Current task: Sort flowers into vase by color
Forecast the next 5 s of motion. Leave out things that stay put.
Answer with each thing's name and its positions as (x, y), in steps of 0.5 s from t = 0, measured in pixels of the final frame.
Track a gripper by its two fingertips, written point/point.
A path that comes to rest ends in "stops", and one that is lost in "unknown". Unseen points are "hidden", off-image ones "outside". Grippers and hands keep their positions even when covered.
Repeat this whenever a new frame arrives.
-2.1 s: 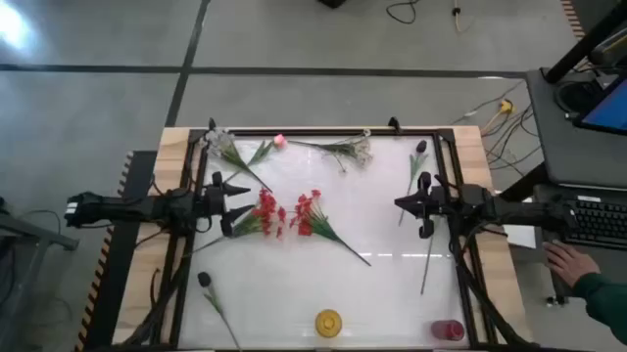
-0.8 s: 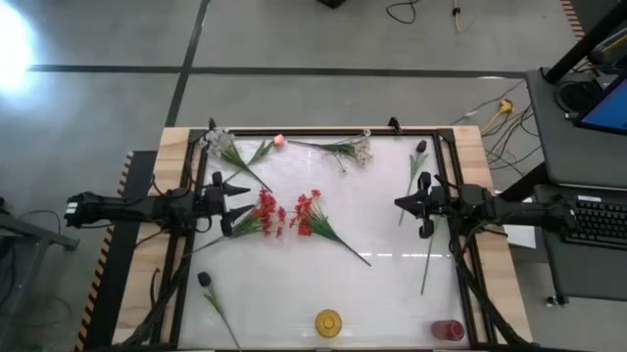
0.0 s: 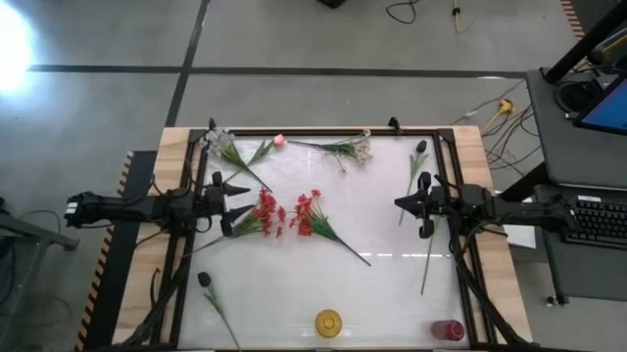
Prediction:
red flower bunch: (319, 223) (319, 223) (319, 223) (319, 223) (319, 223) (320, 224) (314, 219) (305, 210) (295, 202) (302, 234) (318, 287)
robot's left gripper: (251, 192)/(254, 206) (251, 192)/(254, 206) (251, 192)/(254, 206) (251, 192)/(254, 206) (251, 192)/(254, 206) (251, 192)/(254, 205) (251, 192)/(254, 205) (251, 193)/(254, 205) (250, 188)/(253, 200) (268, 194)/(269, 207) (295, 208)/(295, 222)
robot's right gripper: (393, 204)/(393, 204) (389, 205)/(389, 204) (365, 205)/(365, 204) (332, 219)/(335, 213) (319, 231)/(324, 223) (320, 234)/(326, 225) (323, 229)/(324, 228) (309, 211)/(309, 211) (301, 206)/(301, 206) (309, 253)/(309, 253) (321, 303)/(321, 303)

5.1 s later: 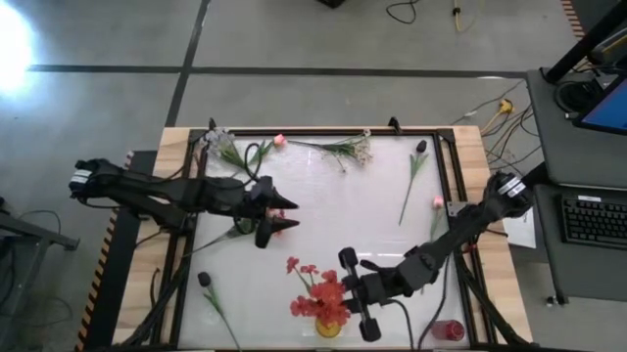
red flower bunch: (321, 297) (323, 315) (314, 311) (312, 307) (310, 304) stops
red flower bunch: (252, 221) (252, 221) (252, 221) (252, 221) (252, 221) (251, 219) (260, 209) (287, 189) (298, 178) (305, 170) (319, 191)
robot's left gripper: (298, 208)/(299, 223) (302, 214)/(304, 228) (278, 222)/(280, 237) (233, 216)/(238, 230) (230, 214)/(235, 228) (236, 217)/(242, 231) (243, 220)/(246, 226) (274, 199)/(274, 199) (312, 167)/(312, 167) (330, 194)/(330, 194) (337, 215)/(337, 215)
robot's right gripper: (320, 305)/(320, 304) (321, 323)/(321, 323) (319, 323)/(319, 322) (318, 326)/(315, 308) (351, 332)/(346, 307) (367, 326)/(367, 303) (363, 312)/(364, 295) (367, 249)/(371, 237) (354, 231)/(361, 217) (329, 219)/(340, 200) (323, 224)/(328, 211)

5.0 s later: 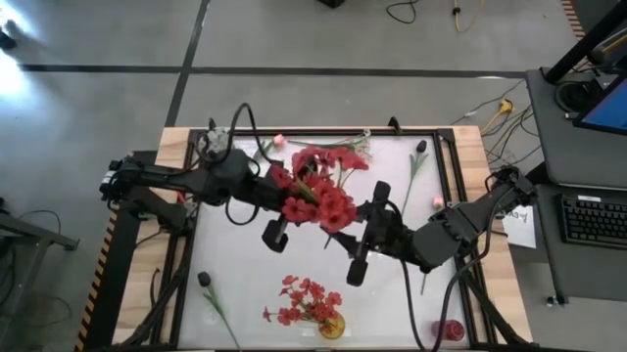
red flower bunch: (307, 303) (307, 303) (307, 303) (307, 303) (307, 303) (306, 300) (300, 286) (294, 283) stops
red flower bunch: (319, 191) (318, 194) (342, 229) (359, 260) (353, 269) (345, 273) (330, 262) (323, 251) (328, 241) (333, 235) (333, 235)
yellow glass vase: (331, 325) (331, 325) (331, 325) (331, 325) (331, 325) (330, 321) (327, 302) (324, 289) stops
robot's left gripper: (337, 215)/(337, 215) (322, 214)/(317, 225) (289, 238)/(281, 252) (289, 244)/(284, 258) (297, 246)/(293, 260) (299, 246)/(295, 260) (297, 251)/(292, 266) (291, 245)/(286, 260) (288, 246)/(284, 260) (264, 232)/(262, 245) (254, 213)/(254, 224)
robot's right gripper: (323, 224)/(328, 211) (327, 220)/(327, 219) (362, 264)/(362, 264) (355, 283)/(356, 283) (347, 293)/(347, 293) (343, 296)/(343, 296) (332, 285)/(332, 285) (325, 265)/(329, 262) (330, 293)/(338, 277) (355, 264)/(363, 250) (364, 171)/(375, 167)

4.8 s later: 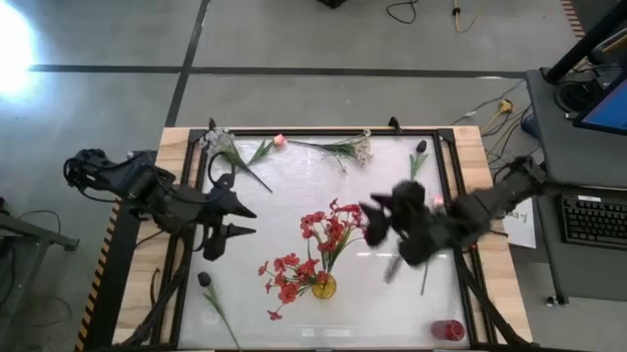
black tulip: (413, 175) (413, 175) (413, 175) (413, 175) (407, 180) (388, 186) (366, 179) (366, 178) (383, 182) (384, 234) (358, 257)
robot's left gripper: (256, 217)/(255, 230) (260, 206)/(261, 216) (263, 188)/(265, 196) (272, 163)/(276, 171) (286, 141)/(290, 149) (273, 143)/(277, 152) (278, 162)/(278, 171) (275, 169)/(274, 177) (280, 191)/(281, 200) (286, 190)/(288, 198) (287, 189)/(289, 197)
robot's right gripper: (361, 204)/(371, 196) (384, 144)/(395, 143) (406, 163)/(418, 163) (409, 165)/(417, 168) (411, 170)/(411, 170) (375, 183)/(376, 183) (346, 188)/(346, 188) (370, 158)/(370, 158) (380, 185)/(380, 185) (381, 242)/(381, 242) (342, 280)/(342, 280)

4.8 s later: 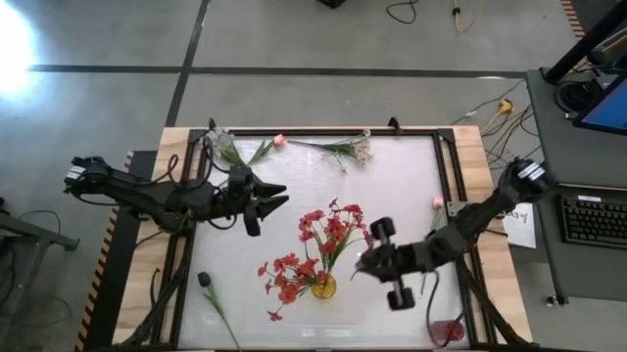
black tulip: (369, 253) (342, 262) (324, 274) (315, 281) (315, 287) (316, 294) (317, 300) stops
black tulip: (217, 305) (217, 305) (217, 305) (217, 305) (217, 305) (217, 305) (217, 305) (216, 305) (216, 302) (216, 300) (224, 275)
robot's left gripper: (287, 189)/(289, 198) (287, 189)/(289, 198) (287, 189)/(289, 198) (284, 197)/(286, 207) (250, 215)/(253, 225) (218, 249)/(224, 256) (196, 282)/(208, 288) (207, 298)/(223, 303) (208, 298)/(222, 300) (213, 294)/(219, 295) (227, 259)/(227, 259)
robot's right gripper: (358, 269)/(358, 269) (330, 279)/(330, 279) (320, 275)/(320, 275) (315, 281)/(315, 281) (316, 288)/(315, 283) (332, 293)/(327, 276) (348, 283)/(344, 266) (359, 270)/(355, 252) (377, 289)/(372, 270) (382, 289)/(379, 270) (385, 288)/(381, 268)

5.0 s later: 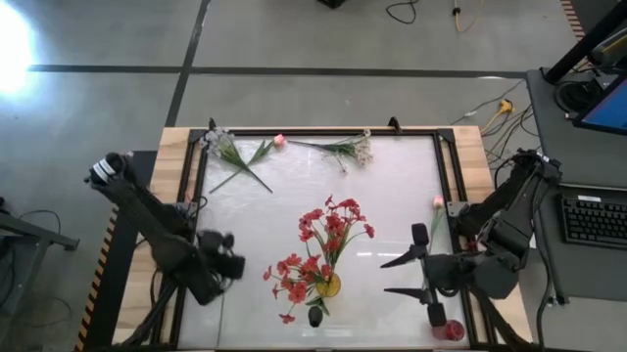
black tulip: (224, 275) (235, 202) (274, 196) (306, 192) (311, 189) (331, 162) (378, 222) (389, 271) (359, 268) (339, 274) (338, 273)
robot's left gripper: (227, 259)/(227, 259) (239, 190)/(239, 190) (286, 183)/(286, 183) (315, 185)/(315, 185) (320, 187)/(320, 187) (301, 175)/(309, 195) (267, 167)/(280, 186) (260, 163)/(273, 181) stops
robot's right gripper: (385, 288)/(381, 268) (364, 264)/(362, 244) (337, 219)/(338, 199) (315, 203)/(317, 184) (308, 188)/(309, 181) (326, 166)/(326, 165) (391, 229)/(391, 228) (378, 276)/(378, 276) (348, 273)/(348, 273) (331, 276)/(331, 276) (324, 273)/(324, 273)

